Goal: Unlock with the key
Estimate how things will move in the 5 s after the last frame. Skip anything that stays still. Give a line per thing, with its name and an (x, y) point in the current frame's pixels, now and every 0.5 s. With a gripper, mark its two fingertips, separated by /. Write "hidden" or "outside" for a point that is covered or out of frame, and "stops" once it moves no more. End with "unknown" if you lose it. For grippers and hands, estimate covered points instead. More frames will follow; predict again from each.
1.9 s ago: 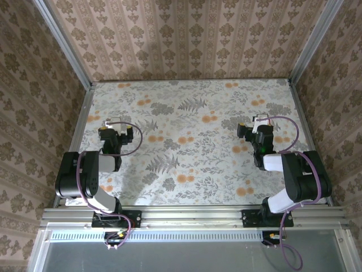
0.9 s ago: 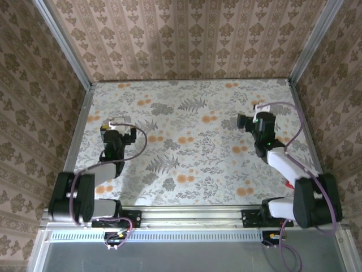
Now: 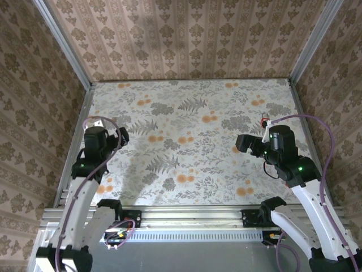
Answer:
small metal key: hidden hidden hidden (108, 126) (108, 126) (108, 126) (109, 126) (117, 125) (122, 124) (106, 123) (106, 123)
robot's left gripper: (101, 139)/(121, 131) (99, 133)/(109, 122) (104, 116)/(111, 107) (107, 124)/(115, 115) (109, 126)/(117, 118) (110, 126)/(116, 121) (110, 126)/(113, 124) (115, 124)/(115, 123) (121, 123)/(125, 121) (105, 125)/(111, 118) (105, 126)/(111, 119)
robot's right gripper: (240, 138)/(260, 142) (234, 145)/(253, 147) (230, 152)/(249, 154) (229, 154)/(248, 156) (229, 157)/(247, 159) (228, 157)/(247, 160) (228, 157)/(246, 159) (226, 156)/(245, 158) (225, 155)/(243, 157) (225, 157)/(243, 159) (225, 158)/(243, 160)

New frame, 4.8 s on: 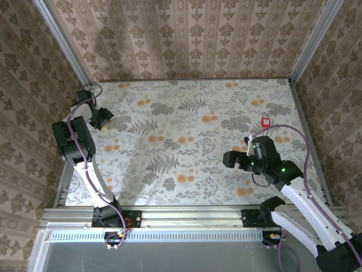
small metal key: (106, 123) (106, 123) (107, 123) (107, 121) (106, 119) (106, 117) (106, 116) (106, 116) (107, 116) (112, 117) (137, 117)
robot's left gripper: (105, 125)/(111, 119) (107, 124)/(113, 120) (108, 124)/(111, 122) (111, 123)/(112, 123) (120, 123)/(120, 123) (111, 114)/(120, 110) (105, 113)/(114, 110) (104, 115)/(113, 112) (104, 117)/(110, 115) (110, 117)/(110, 117) (135, 109)/(135, 109)
robot's right gripper: (225, 157)/(243, 160) (225, 158)/(243, 160) (225, 159)/(243, 160) (225, 159)/(243, 160) (224, 158)/(242, 160) (223, 157)/(240, 159) (222, 157)/(240, 159) (221, 157)/(239, 159) (222, 157)/(239, 159) (222, 157)/(239, 159) (218, 154)/(235, 156)

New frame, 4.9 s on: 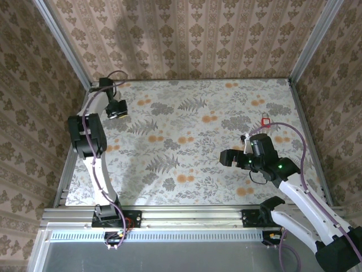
small metal key: (124, 117) (173, 117) (192, 117) (193, 116) (195, 115) (197, 115) (200, 116) (207, 120) (216, 130) (215, 135) (211, 139)
robot's left gripper: (125, 115)/(125, 115) (171, 114)/(171, 114) (190, 114)/(190, 114) (191, 113)/(191, 113) (192, 114)/(192, 114) (193, 115)/(193, 115) (193, 114)/(193, 114) (182, 122)/(189, 116) (200, 128)/(207, 135) (208, 139)/(210, 149) (208, 139)/(208, 149)
robot's right gripper: (221, 156)/(238, 158) (207, 134)/(217, 140) (197, 122)/(199, 130) (198, 116)/(198, 123) (195, 114)/(195, 119) (195, 114)/(195, 116) (196, 115)/(196, 115) (214, 107)/(214, 107) (218, 125)/(219, 125) (215, 132)/(215, 132) (211, 135)/(212, 135)

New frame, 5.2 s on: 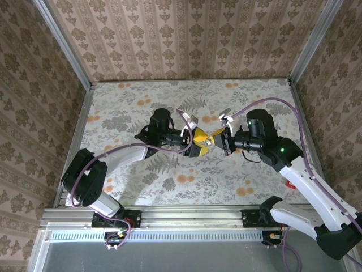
small metal key: (210, 141) (209, 143) (210, 145) (210, 145) (209, 147) (207, 148) (206, 151) (206, 151) (206, 151) (209, 147) (212, 141)
red padlock: hidden hidden hidden hidden hidden hidden (265, 121) (265, 121) (264, 120) (249, 115) (219, 113)
robot's left gripper: (208, 140)/(208, 150) (208, 140)/(207, 148) (208, 144)/(208, 148) (209, 147)/(209, 148) (209, 148)/(209, 148) (204, 155)/(204, 155) (203, 156)/(203, 156) (203, 155)/(203, 155) (203, 155)/(203, 155) (205, 152)/(205, 152) (210, 146)/(210, 146)
robot's right gripper: (211, 136)/(211, 136) (210, 138)/(210, 138) (210, 140)/(210, 139) (210, 140)/(210, 140) (208, 141)/(216, 134) (248, 118)/(268, 125) (258, 119)/(273, 123) (263, 122)/(273, 125) (261, 122)/(268, 124) (251, 123)/(256, 126) (217, 118)/(222, 121)

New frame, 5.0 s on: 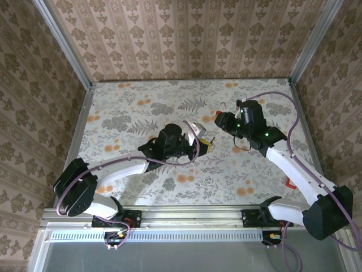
small metal key: (212, 141) (214, 138) (215, 139) (214, 138) (213, 138) (211, 139) (209, 139) (206, 139) (206, 138) (203, 134) (196, 120)
red padlock: (219, 113) (219, 122) (220, 122) (219, 121) (218, 121) (216, 122) (214, 122) (213, 124) (212, 122) (210, 127) (203, 147)
robot's left gripper: (210, 146)/(210, 146) (213, 142)/(213, 142) (216, 142)/(216, 142) (214, 141)/(214, 141) (213, 140)/(213, 140) (210, 141)/(210, 141) (211, 141)/(211, 141) (207, 141)/(207, 141) (207, 139)/(207, 139) (206, 137)/(206, 137) (197, 122)/(197, 122)
robot's right gripper: (217, 119)/(222, 122) (216, 128)/(221, 131) (216, 128)/(221, 131) (215, 127)/(220, 131) (214, 128)/(218, 131) (211, 129)/(216, 132) (210, 129)/(216, 132) (208, 130)/(212, 133) (206, 129)/(211, 132) (204, 129)/(209, 131) (203, 148)/(203, 148)

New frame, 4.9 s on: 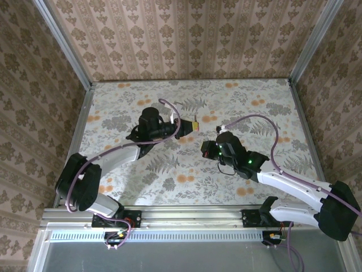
small metal key: (196, 120) (196, 120) (199, 139) (201, 144) (202, 145) stops
red padlock: (207, 150) (186, 134) stops
robot's left gripper: (197, 125)/(197, 125) (197, 125)/(197, 125) (199, 147)/(199, 147) (201, 148)/(201, 148) (204, 150)/(204, 150) (206, 150)/(206, 150) (204, 148)/(205, 153) (206, 144)/(206, 149) (207, 146)/(207, 148) (206, 148)/(206, 148) (203, 148)/(203, 148)
robot's right gripper: (203, 145)/(203, 145) (207, 148)/(212, 150) (200, 137)/(209, 138) (200, 138)/(206, 138) (200, 141)/(205, 139) (201, 142)/(202, 142) (202, 142)/(202, 142) (202, 140)/(202, 140) (202, 139)/(202, 139) (202, 140)/(202, 140) (204, 142)/(204, 142)

